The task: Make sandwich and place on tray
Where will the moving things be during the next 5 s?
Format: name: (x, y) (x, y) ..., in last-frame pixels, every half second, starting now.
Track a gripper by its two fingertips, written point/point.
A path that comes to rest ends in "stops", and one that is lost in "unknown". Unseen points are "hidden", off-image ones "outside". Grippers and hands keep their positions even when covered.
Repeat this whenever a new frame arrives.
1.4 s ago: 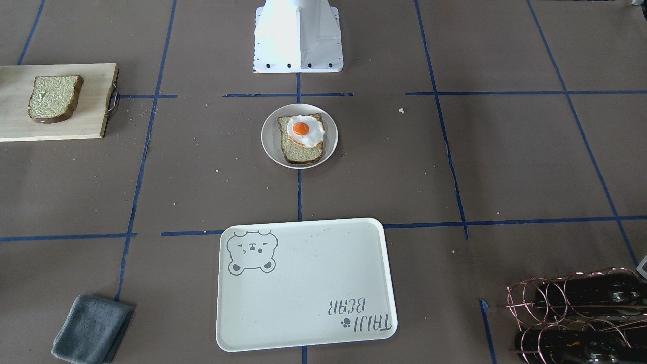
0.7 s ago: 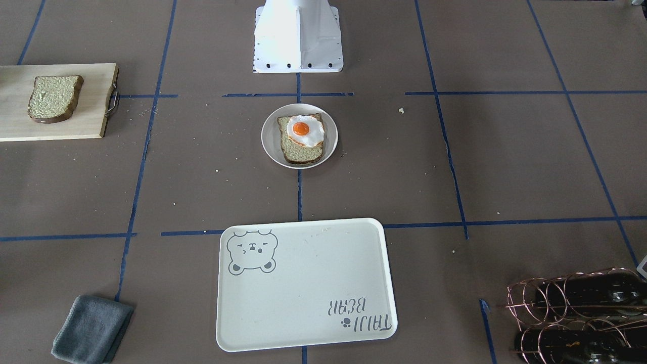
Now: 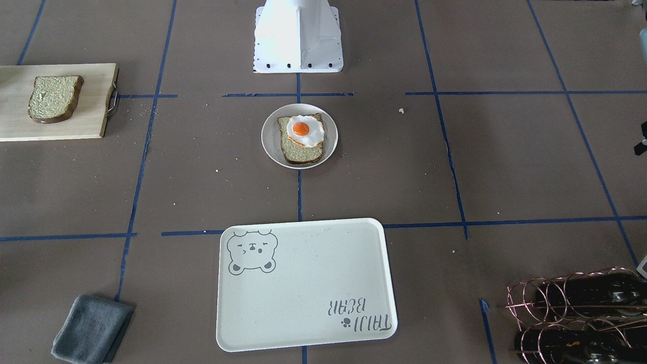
robot's left gripper: outside/(636, 152) (589, 189)/(549, 166) (517, 189)/(480, 173) (488, 182)/(452, 169) (481, 178)/(445, 166) (462, 174)/(426, 163) (456, 171)/(421, 160) stops
robot's right gripper: outside outside outside outside (6, 96)/outside (25, 97)/outside (49, 100)/(19, 103) (47, 94)/(19, 96) (46, 94)/(28, 96) (46, 95)/(32, 96) (42, 96)/(37, 96)

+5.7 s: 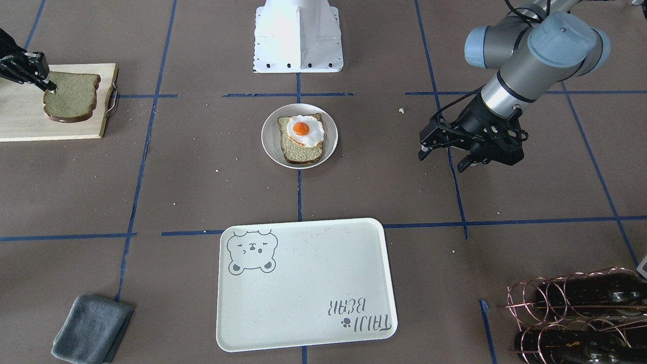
plain bread slice: (72, 96) (136, 108) (199, 119) (262, 126) (291, 123) (301, 126) stops
robot's left gripper: (456, 169)/(421, 158) (456, 170)/(421, 159) (457, 171)/(422, 160) (459, 171)/(424, 161) (459, 172)/(424, 162) (459, 172)/(424, 161) (454, 171)/(420, 161) (416, 160)/(382, 152) (369, 140)/(341, 137) (344, 132)/(328, 131) (339, 131)/(326, 130)
robot's right gripper: (56, 91)/(51, 92) (70, 97)/(69, 98) (145, 122)/(144, 123) (247, 118)/(245, 119) (280, 114)/(278, 115) (286, 118)/(284, 119) (294, 121)/(277, 125) (276, 127)/(242, 131) (227, 131)/(187, 135) (184, 136)/(141, 141) (170, 137)/(127, 143)

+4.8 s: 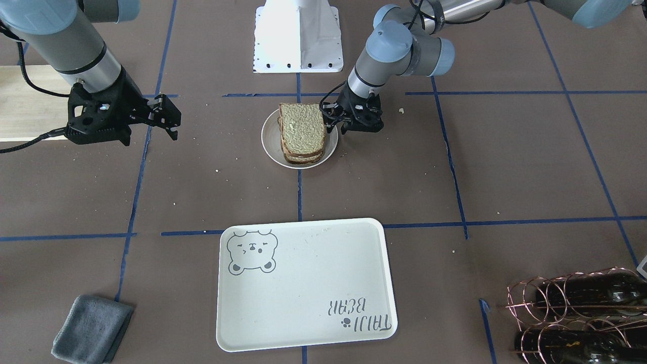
plain bread slice: (302, 129) (302, 129) (297, 129) (292, 128) (296, 173) (301, 221) (304, 254) (307, 279) (306, 290) stops
round white plate: (299, 135) (299, 135) (295, 135) (290, 135) (294, 177) (299, 223) (303, 255) (307, 282) (307, 291) stops
bread slice with egg: (301, 139) (301, 139) (297, 139) (292, 139) (295, 179) (299, 222) (303, 254) (306, 280) (306, 289) stops
robot's left gripper: (340, 132)/(326, 131) (335, 131)/(325, 131) (328, 130)/(326, 130) (323, 129)/(321, 129) (332, 148)/(330, 148) (324, 192)/(322, 193) (321, 232)/(320, 234) (323, 248)/(323, 250) (329, 242)/(323, 252) (366, 215)/(344, 229) (423, 194)/(389, 195)
robot's right gripper: (174, 137)/(131, 143) (167, 138)/(124, 143) (159, 139)/(115, 144) (129, 142)/(84, 148) (61, 146)/(13, 154) outside outside outside outside outside outside

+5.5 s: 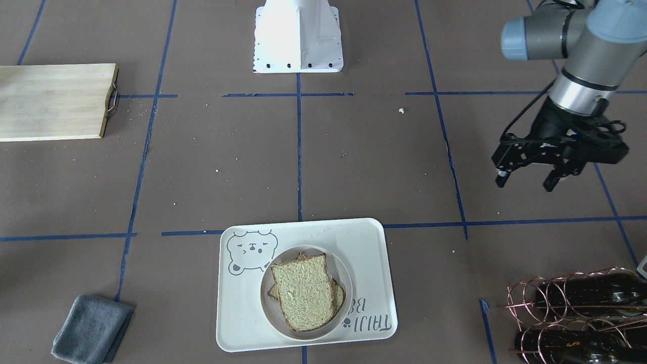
robot's left gripper: (542, 189)/(498, 185) outside/(624, 163) outside outside outside outside stops

